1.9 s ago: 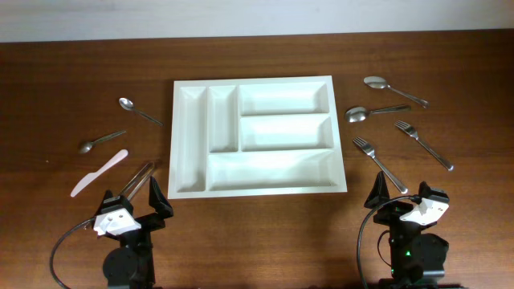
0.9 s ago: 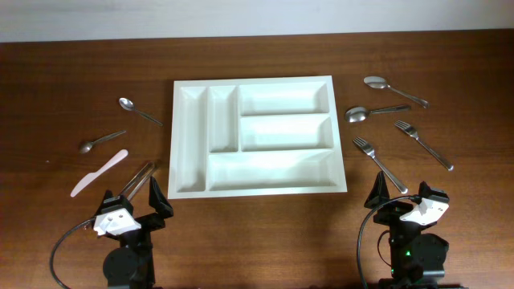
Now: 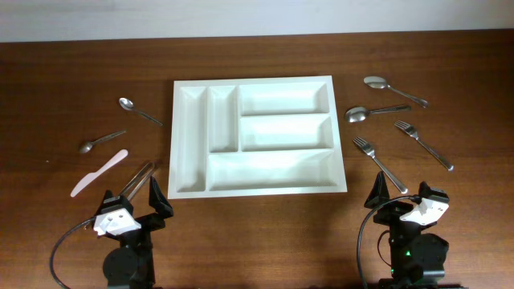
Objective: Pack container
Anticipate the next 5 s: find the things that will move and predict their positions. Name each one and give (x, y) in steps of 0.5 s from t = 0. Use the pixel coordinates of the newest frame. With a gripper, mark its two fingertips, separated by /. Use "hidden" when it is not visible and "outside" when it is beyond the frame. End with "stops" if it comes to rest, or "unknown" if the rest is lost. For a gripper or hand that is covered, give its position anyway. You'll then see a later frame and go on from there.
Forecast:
robot's right gripper: (381, 174)/(420, 183) (381, 174)/(420, 183) (387, 171)/(426, 182) (405, 170)/(453, 182) (393, 162)/(446, 161) (382, 145)/(426, 146) (370, 145)/(404, 149) (368, 148)/(400, 148) (370, 148)/(403, 145) (365, 157)/(397, 153) (352, 166)/(382, 158)

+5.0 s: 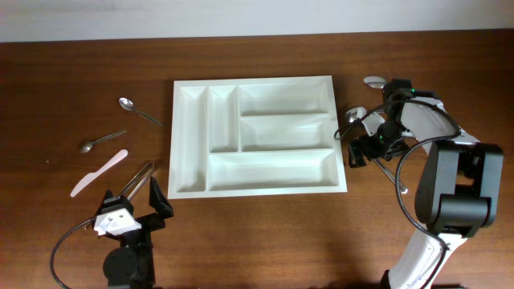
metal fork: (380, 164) (380, 164) (380, 164) (380, 164) (381, 164) (381, 163) (378, 161) (375, 162) (379, 151) (369, 137) (347, 123)
robot's right gripper: (352, 166)/(382, 158) (356, 162)/(387, 153) (357, 158)/(388, 148) (357, 159)/(388, 149) (362, 157)/(385, 150) (367, 157)/(380, 153) (372, 156)/(373, 156) (372, 157)/(372, 157) (374, 147)/(374, 147) (375, 129)/(376, 129) (343, 113)/(344, 112)

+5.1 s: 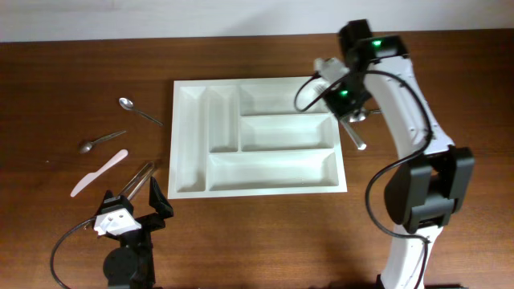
metal fork: (343, 120) (310, 119) (293, 125) (289, 131) (287, 134) stops
robot's right gripper: (333, 113)/(333, 113) (298, 119)/(298, 118) (286, 121)/(286, 121) (281, 135)/(281, 135) (279, 138)/(279, 138) (279, 141)/(279, 141) (277, 147)/(279, 136) (276, 145)/(279, 130) (279, 111)/(288, 94) (342, 104)/(370, 92) (398, 104)/(427, 104)

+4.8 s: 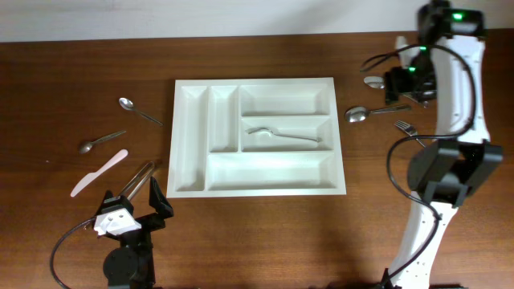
robot's right gripper: (386, 103)/(415, 100) (398, 118)/(424, 120) (410, 129)/(435, 133) (407, 131)/(439, 137) (407, 130)/(441, 135) (404, 131)/(437, 136) (403, 133)/(435, 138) (403, 133)/(435, 138) (405, 132)/(438, 136) (403, 135)/(436, 139) (406, 135)/(433, 139)

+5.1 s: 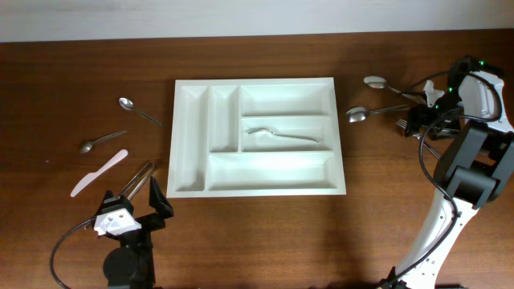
metal fork: (425, 144) (426, 144) (425, 145) (422, 147) (417, 145) (416, 144) (415, 143) (414, 142) (412, 141) stops
robot's right gripper: (407, 135)/(432, 139) (411, 136)/(428, 138) (412, 139)/(425, 141) (414, 141)/(419, 142) (410, 140)/(414, 140) (409, 139)/(416, 140) (406, 136)/(419, 138) (398, 130)/(416, 131) (401, 129)/(412, 129) stops

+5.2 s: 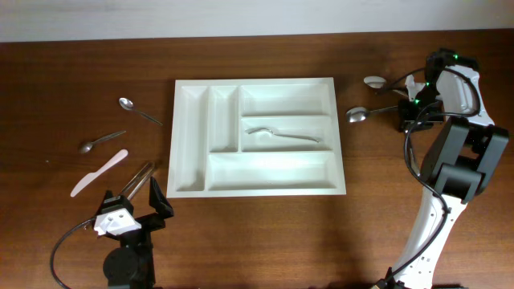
metal fork: (410, 141) (410, 139) (408, 125) (383, 115) (334, 117) (293, 120) (287, 130) stops
robot's right gripper: (403, 132)/(409, 132) (402, 131)/(408, 132) (405, 115)/(411, 116) (375, 88)/(381, 87) (317, 100)/(322, 97) (277, 119)/(279, 114) (279, 129)/(279, 129) (279, 131)/(279, 129) (286, 118)/(299, 94) (320, 103)/(348, 94) (355, 81)/(387, 92)

